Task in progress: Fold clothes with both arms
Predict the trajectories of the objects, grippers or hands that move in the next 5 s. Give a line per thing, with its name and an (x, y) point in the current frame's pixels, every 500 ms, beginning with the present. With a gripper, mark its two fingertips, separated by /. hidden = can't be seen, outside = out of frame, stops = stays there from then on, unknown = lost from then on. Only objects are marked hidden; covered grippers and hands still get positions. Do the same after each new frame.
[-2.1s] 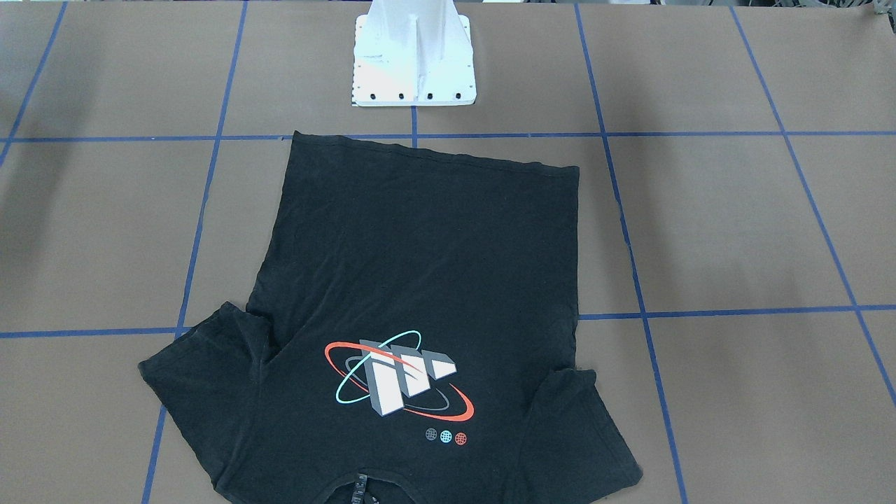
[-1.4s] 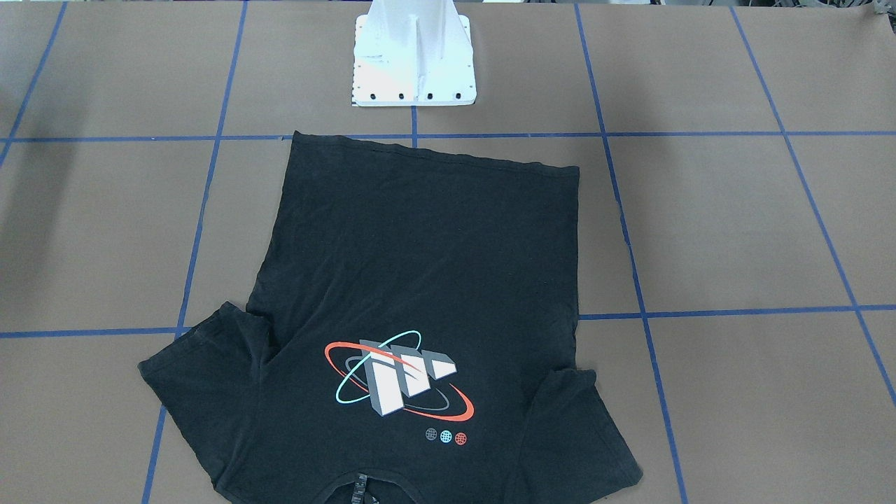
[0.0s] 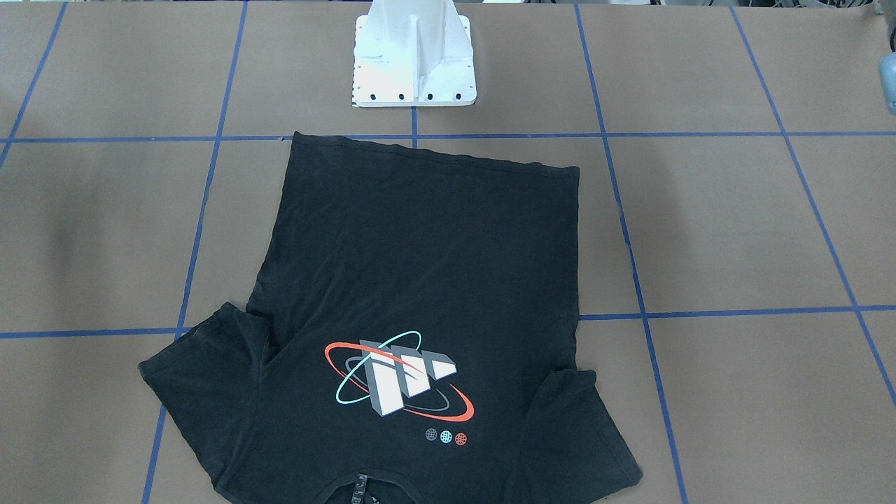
robot's left gripper: outside outside/(863, 283) outside/(860, 282) outside/(860, 283) outside/(859, 284) outside/(859, 285) outside/(858, 285) outside/(858, 285) outside/(854, 284) (880, 326)/(803, 296) (790, 389)/(724, 372)
robot's right gripper: outside (108, 354)/(51, 356) (160, 375)/(114, 376) (167, 376)/(130, 376) (166, 375)/(137, 375) (162, 375)/(162, 375) (201, 385)/(201, 385) (285, 405)/(284, 405) (327, 402)/(324, 402) (330, 408)/(278, 397) (212, 355)/(143, 351)

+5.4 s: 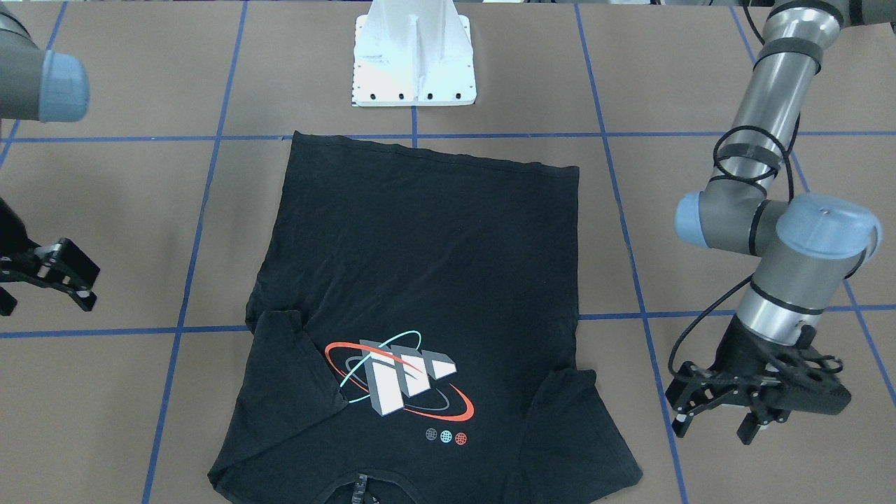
robot's left gripper: (742, 439)/(681, 431) (690, 461)/(634, 461) (671, 468)/(622, 469) (660, 469)/(619, 470) (650, 467)/(612, 468) (636, 468)/(619, 468) (617, 472)/(615, 472) (590, 455)/(589, 455) (502, 413)/(501, 413) (494, 411)/(472, 414) (529, 368)/(470, 358)
robot's right gripper: (96, 308)/(22, 312) (0, 278)/outside outside outside outside outside outside outside outside outside (34, 266)/outside

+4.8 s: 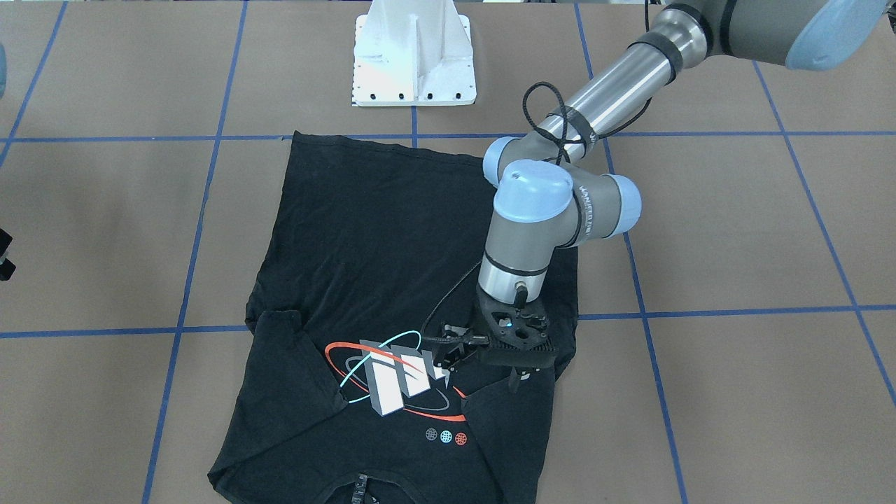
robot's left gripper: (508, 391)/(455, 388) (571, 296)/(513, 276) (602, 223)/(549, 201) (602, 195)/(556, 176) (594, 181)/(553, 167) (592, 184)/(556, 172) (584, 183)/(557, 174) (575, 177)/(553, 170) (561, 171)/(558, 170) (554, 162)/(553, 162) (550, 157)/(549, 157)
robot's right gripper: (9, 276)/outside (121, 223)/(60, 222) (222, 145)/(171, 141) (280, 113)/(234, 110) (287, 108)/(242, 106) (288, 109)/(242, 106) (288, 109)/(242, 106) (288, 109)/(242, 107) (288, 110)/(243, 108) (301, 126)/(261, 122) (317, 138)/(286, 135)

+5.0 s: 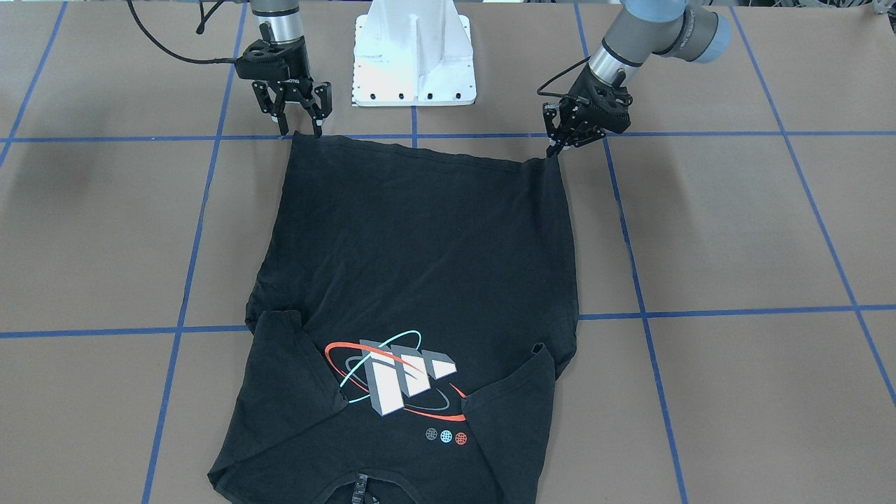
black printed T-shirt: (407, 329) (407, 329) (407, 329) (407, 329) (407, 329) (407, 329) (407, 322) (406, 310) (409, 230) (406, 247) (404, 267)
robot's left gripper: (550, 157)/(549, 157) (549, 156)/(548, 156) (549, 156)/(548, 156) (550, 156)/(549, 156) (550, 156)/(549, 156) (549, 155)/(548, 155) (545, 146)/(544, 146) (537, 104)/(536, 103) (544, 36)/(543, 35) (537, 39)/(536, 38) (538, 159)/(536, 158)
robot's right gripper: (318, 138)/(286, 135) (311, 143)/(286, 140) (306, 143)/(285, 141) (303, 143)/(289, 142) (303, 142)/(289, 141) (300, 142)/(295, 141) (300, 137)/(300, 137) (290, 93)/(290, 93) (278, 19)/(278, 19) (273, 26)/(273, 26) (282, 104)/(282, 104)

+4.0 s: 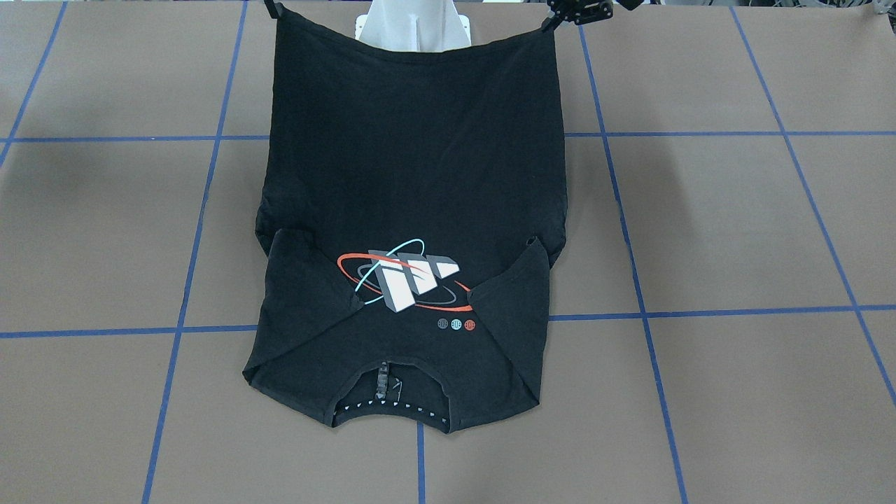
black printed T-shirt: (409, 228) (406, 248) (404, 268) (402, 285) (404, 293) (405, 300) stops
robot's left gripper: (545, 34)/(543, 33) (536, 41)/(535, 40) (539, 162)/(537, 161) (578, 218)/(577, 217) (571, 290)/(569, 290) (564, 350)/(562, 350) (575, 368)/(573, 368) (576, 366)/(557, 363) (618, 298)/(565, 278) (586, 239)/(543, 220) (574, 228)/(534, 211)
robot's right gripper: (278, 18)/(278, 18) (274, 27)/(274, 27) (280, 106)/(280, 106) (221, 158)/(221, 158) (215, 223)/(215, 223) (209, 289)/(209, 289) (201, 312)/(201, 312) (206, 319)/(200, 317) (216, 298)/(163, 286) (231, 272)/(172, 264) (237, 262)/(178, 256)

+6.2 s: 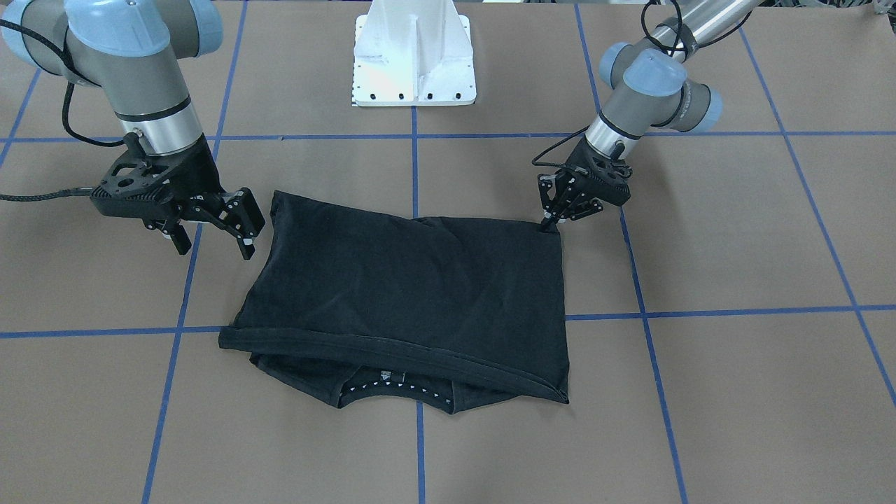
black printed T-shirt: (407, 304) (438, 325) (469, 345) (502, 363) (505, 364) (507, 364) (507, 364) (507, 364) (492, 353) (473, 340) (461, 330)
robot's left gripper: (547, 230)/(543, 229) (585, 260)/(584, 260) (641, 368)/(639, 367) (678, 429)/(676, 429) (707, 402)/(668, 388) (727, 379)/(672, 359) (731, 375)/(676, 356) (731, 373)/(677, 353) (731, 372)/(676, 353) stops
robot's right gripper: (249, 257)/(190, 253) (264, 250)/(206, 247) (273, 246)/(215, 244) (284, 244)/(228, 242) (359, 271)/(306, 268) (397, 295)/(349, 289) (389, 297)/(347, 292) (381, 302)/(353, 298) (370, 301)/(370, 300) (366, 260)/(365, 260) (361, 188)/(360, 188)

